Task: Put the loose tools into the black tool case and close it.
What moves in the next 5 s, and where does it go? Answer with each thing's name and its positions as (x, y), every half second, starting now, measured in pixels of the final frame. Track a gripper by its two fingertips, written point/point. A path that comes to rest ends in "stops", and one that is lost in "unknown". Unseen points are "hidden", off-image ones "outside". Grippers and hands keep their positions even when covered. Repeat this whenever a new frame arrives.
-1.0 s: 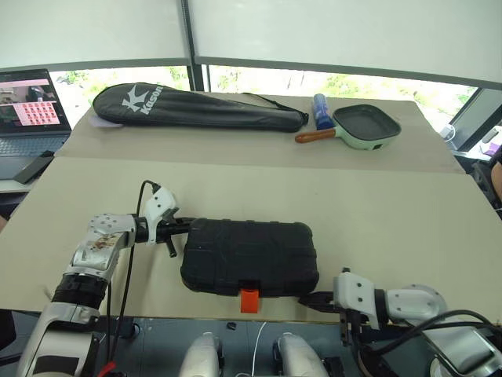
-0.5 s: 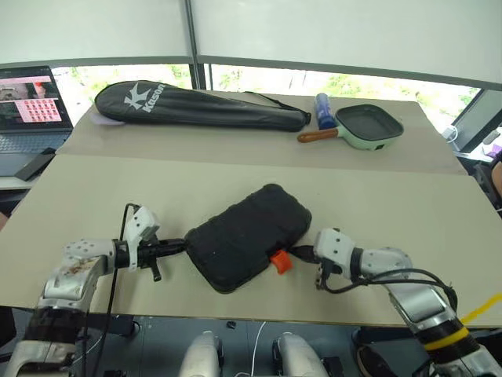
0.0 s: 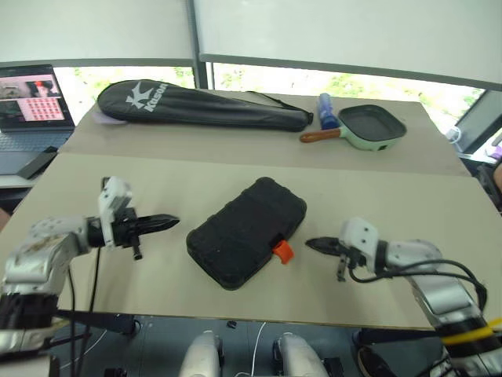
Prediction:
left gripper: (180, 219)/(179, 221) (242, 214)/(242, 217) (243, 218)/(242, 220) (243, 218)/(242, 220) (242, 218)/(241, 220) (242, 218)/(241, 220) (242, 219)/(241, 221) (242, 220)/(242, 222) (243, 222)/(242, 225) stops
right gripper: (305, 242)/(305, 243) (293, 259)/(293, 261) (282, 253)/(282, 254) (283, 251)/(280, 257) (288, 248)/(282, 258) (286, 244)/(276, 260) (284, 245)/(274, 259) (281, 246)/(273, 257) (281, 243)/(271, 259) (280, 245)/(272, 260) (272, 252)/(272, 254)

